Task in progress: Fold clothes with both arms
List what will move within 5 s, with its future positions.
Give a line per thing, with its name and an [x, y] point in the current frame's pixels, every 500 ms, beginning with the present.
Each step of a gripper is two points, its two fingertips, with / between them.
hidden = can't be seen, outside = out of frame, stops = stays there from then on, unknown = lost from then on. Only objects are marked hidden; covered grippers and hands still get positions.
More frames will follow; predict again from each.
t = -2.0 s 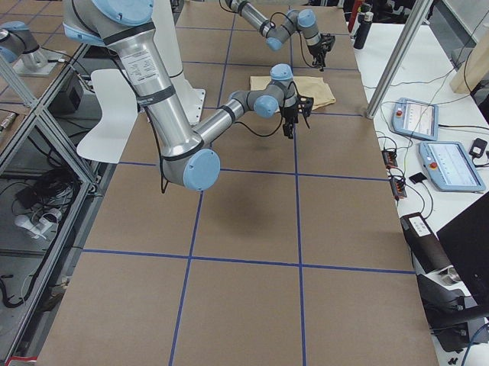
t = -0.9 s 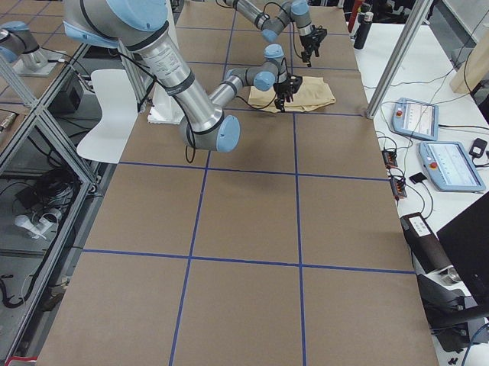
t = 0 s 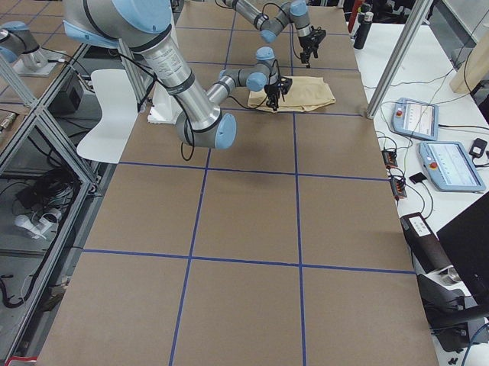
pale yellow shirt: [290, 94] [290, 94] [290, 94] [290, 94] [290, 94] [288, 96] [281, 103] [276, 108] stops
robot's right gripper: [276, 108]/[275, 111] [276, 109]/[274, 112] [275, 110]/[273, 113] [274, 110]/[272, 113] [271, 110]/[269, 113] [270, 110]/[270, 110] [263, 118]/[263, 118] [249, 123]/[249, 123] [254, 121]/[251, 127] [271, 113]/[266, 124] [272, 109]/[268, 119]

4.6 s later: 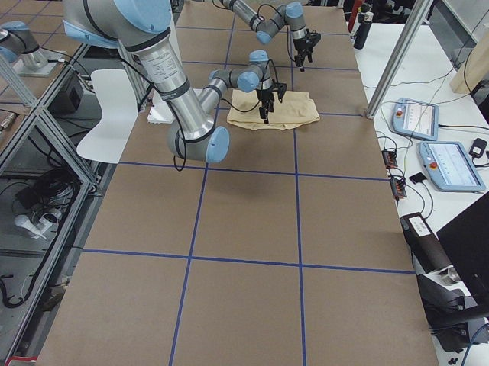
robot's left gripper: [310, 63]/[302, 72] [310, 63]/[302, 72] [310, 63]/[302, 72] [310, 63]/[302, 72] [310, 63]/[302, 72] [306, 64]/[300, 72] [278, 70]/[275, 75] [245, 79]/[242, 84] [236, 85]/[234, 90] [236, 91]/[235, 94] [236, 90]/[235, 93]
robot's right gripper: [271, 113]/[267, 123] [272, 110]/[267, 119] [268, 115]/[265, 122] [265, 121]/[265, 127] [261, 139]/[263, 146] [269, 129]/[268, 139] [270, 124]/[267, 139] stops

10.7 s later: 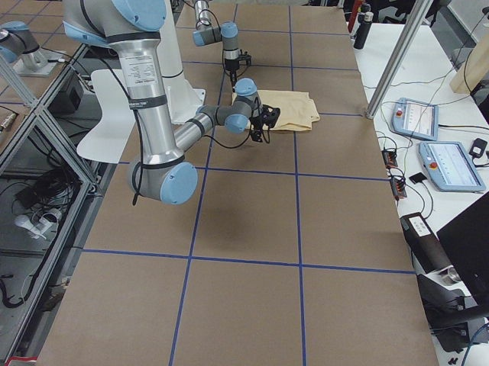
pale yellow shirt: [274, 110] [274, 110] [274, 110] [274, 110] [274, 110] [274, 110] [274, 110] [275, 110] [271, 109] [263, 109] [259, 111]
robot's left gripper: [235, 92]/[235, 92] [235, 92]/[235, 92] [235, 92]/[235, 93] [235, 92]/[235, 93] [235, 92]/[235, 92] [234, 92]/[234, 92] [234, 92]/[234, 92] [234, 92]/[234, 92] [232, 90]/[232, 90] [222, 83]/[222, 83] [226, 77]/[226, 77]
robot's right gripper: [268, 126]/[261, 141] [256, 114]/[245, 125] [246, 111]/[235, 121] [240, 114]/[231, 122] [238, 116]/[229, 124] [240, 115]/[230, 123] [242, 116]/[235, 122] [240, 118]/[239, 119] [244, 113]/[243, 114] [227, 103]/[226, 104] [231, 102]/[230, 102]

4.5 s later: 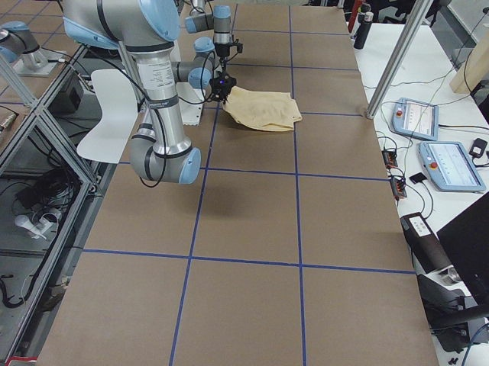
pale yellow shirt: [263, 109] [259, 111] [264, 112] [270, 113] [275, 114] stops
robot's left gripper: [223, 83]/[223, 84] [225, 77]/[225, 77] [258, 83]/[258, 83] [281, 82]/[281, 83] [287, 81]/[287, 82] [287, 76]/[287, 83] [288, 72]/[287, 80] [292, 58]/[288, 66] [297, 40]/[291, 48] [300, 13]/[293, 21] outside
robot's right gripper: [228, 104]/[227, 105] [230, 101]/[229, 102] [262, 106]/[261, 107] [282, 113]/[282, 113] [288, 114]/[287, 116] [295, 107]/[288, 118] [301, 114]/[294, 127] [307, 143]/[304, 158] [307, 199]/[312, 221] [282, 240]/[288, 267] [283, 239]/[288, 265]

